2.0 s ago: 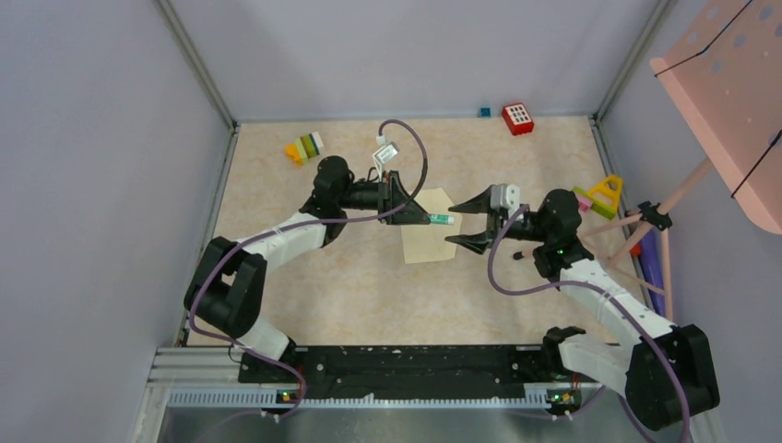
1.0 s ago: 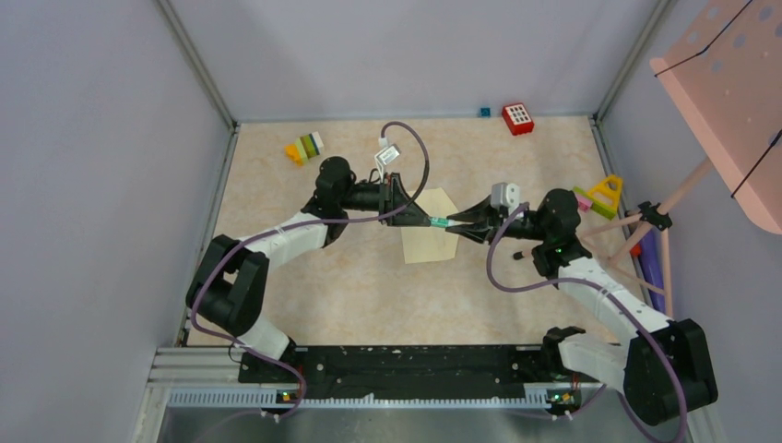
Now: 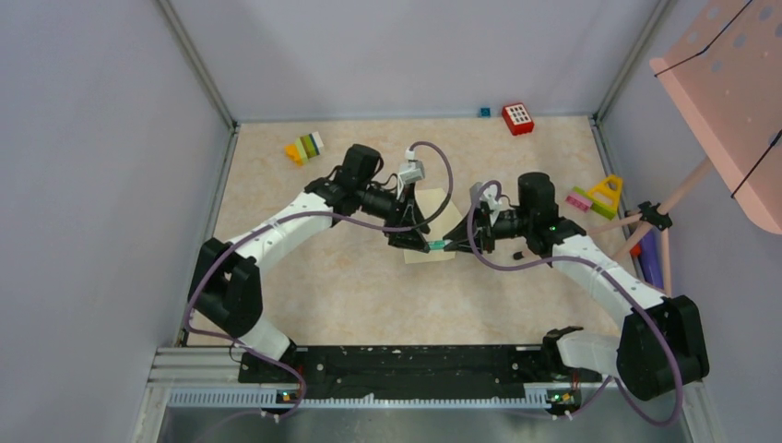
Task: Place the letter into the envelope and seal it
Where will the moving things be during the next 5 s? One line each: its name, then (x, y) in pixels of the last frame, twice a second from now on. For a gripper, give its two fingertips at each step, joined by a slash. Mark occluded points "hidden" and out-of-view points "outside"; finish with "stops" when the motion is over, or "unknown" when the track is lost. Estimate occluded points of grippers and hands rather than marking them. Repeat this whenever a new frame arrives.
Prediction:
robot's left gripper: (430, 232)/(430, 248) (429, 245)/(429, 259) stops

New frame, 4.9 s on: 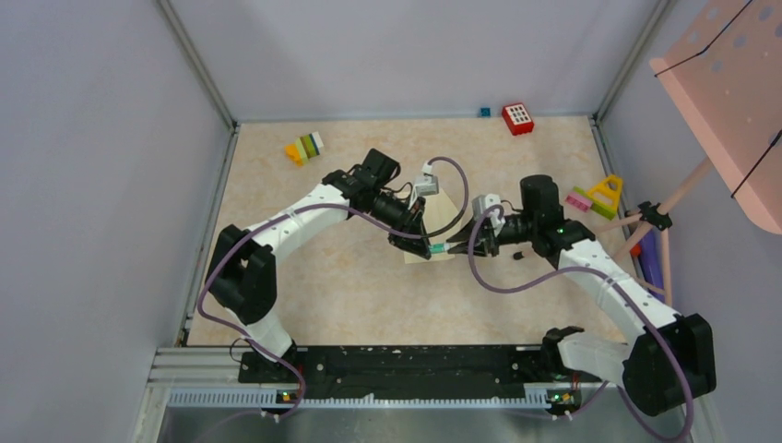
green and white glue stick: (439, 247) (431, 220) (433, 228) (437, 249) (440, 254) (441, 252) (439, 244) (436, 236) (437, 239) (441, 258) (442, 259)
robot's left gripper: (431, 252)/(431, 255) (425, 226)/(426, 231) (426, 233)/(427, 237) (433, 252)/(433, 256) (435, 259)/(435, 262) (435, 258)/(435, 261) (428, 243)/(429, 248) (422, 233)/(424, 238) (430, 247)/(431, 251) (436, 261)/(436, 264) (436, 264)/(436, 266)
robot's right gripper: (447, 248)/(446, 243) (440, 217)/(440, 216) (446, 220)/(448, 207) (455, 251)/(454, 225) (450, 258)/(448, 241) (450, 256)/(449, 249) (442, 239)/(441, 235) (437, 230)/(437, 228) (450, 256)/(446, 231) (454, 266)/(451, 240) (456, 271)/(452, 253)

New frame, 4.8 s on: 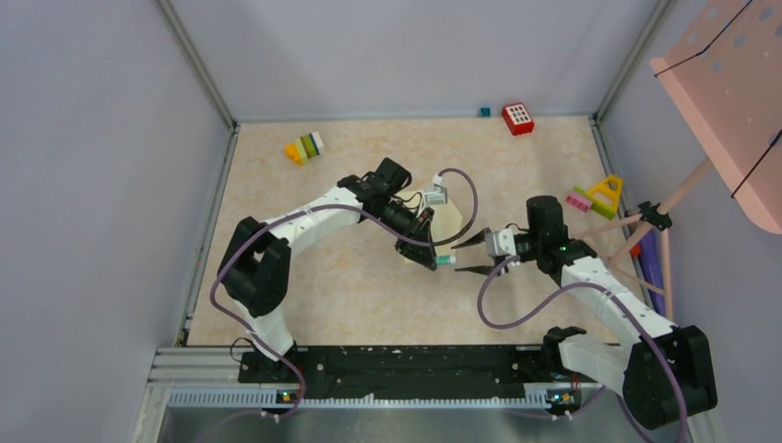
green and white glue stick: (442, 259) (442, 259) (441, 256) (437, 238) (434, 231) (438, 244) (441, 256) (441, 258) (441, 257) (439, 252) (436, 240)
robot's left gripper: (437, 264)/(436, 266) (436, 264)/(436, 266) (436, 263)/(436, 265) (428, 239)/(429, 243) (425, 230)/(427, 235) (432, 255)/(433, 259) (435, 261)/(435, 264) (435, 262)/(435, 264) (435, 261)/(435, 264) (434, 260)/(434, 263) (428, 240)/(428, 245)
robot's right gripper: (454, 267)/(452, 248) (455, 269)/(452, 255) (452, 259)/(451, 255) (444, 232)/(443, 229) (445, 228)/(444, 221) (457, 260)/(456, 223) (459, 268)/(455, 239) (452, 264)/(448, 248) (451, 261)/(449, 251) (450, 258)/(449, 252) (443, 233)/(442, 229)

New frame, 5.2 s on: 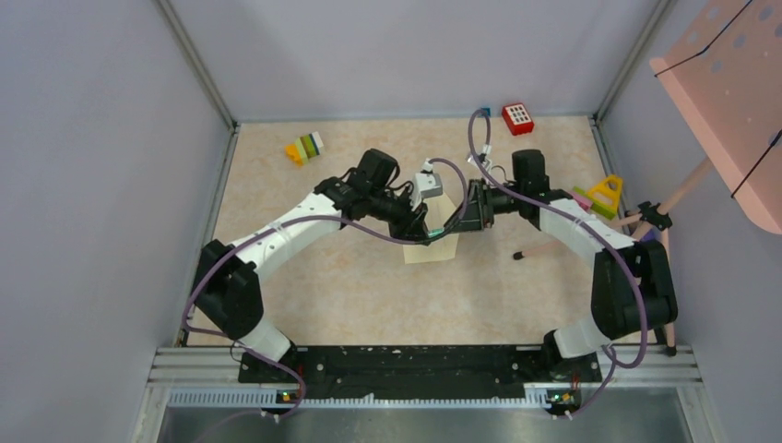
green and white glue stick: (435, 233) (437, 244) (440, 251) (441, 253) (438, 245) (434, 233) (438, 249) stops
robot's left gripper: (428, 236)/(429, 241) (432, 246)/(433, 250) (436, 258)/(436, 260) (436, 257)/(435, 260) (428, 240)/(430, 244) (425, 232)/(427, 236) (433, 256)/(433, 259) (435, 255)/(435, 258) (431, 246)/(431, 249) (433, 249)/(432, 252) (432, 258)/(431, 260)
robot's right gripper: (445, 229)/(444, 226) (455, 250)/(449, 226) (454, 261)/(451, 243) (452, 255)/(451, 248) (444, 237)/(443, 232) (446, 237)/(443, 230) (459, 265)/(448, 231) (462, 260)/(460, 220) (470, 228)/(483, 189) (450, 272)/(449, 234) (439, 271)/(435, 246)

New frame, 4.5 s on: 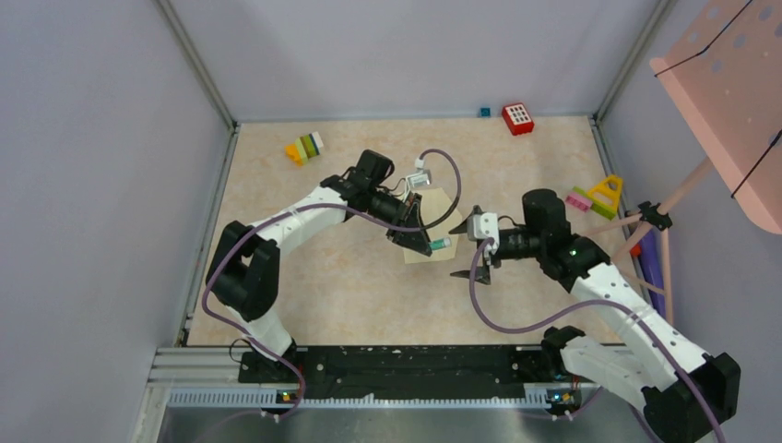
robot's left gripper: (433, 250)/(432, 252) (432, 258)/(431, 261) (432, 259)/(431, 261) (433, 259)/(432, 261) (434, 260)/(433, 262) (433, 260)/(432, 261) (433, 260)/(432, 262) (433, 261)/(432, 262) (410, 209)/(412, 224) (397, 206)/(411, 212) (408, 208)/(417, 204)
robot's right gripper: (450, 272)/(449, 234) (438, 271)/(434, 247) (430, 261)/(428, 243) (431, 261)/(430, 249) (431, 265)/(428, 248) (432, 263)/(430, 250) (432, 263)/(430, 250) (431, 259)/(430, 252) (435, 250)/(434, 243) (442, 220)/(442, 214) (441, 221)/(440, 216)

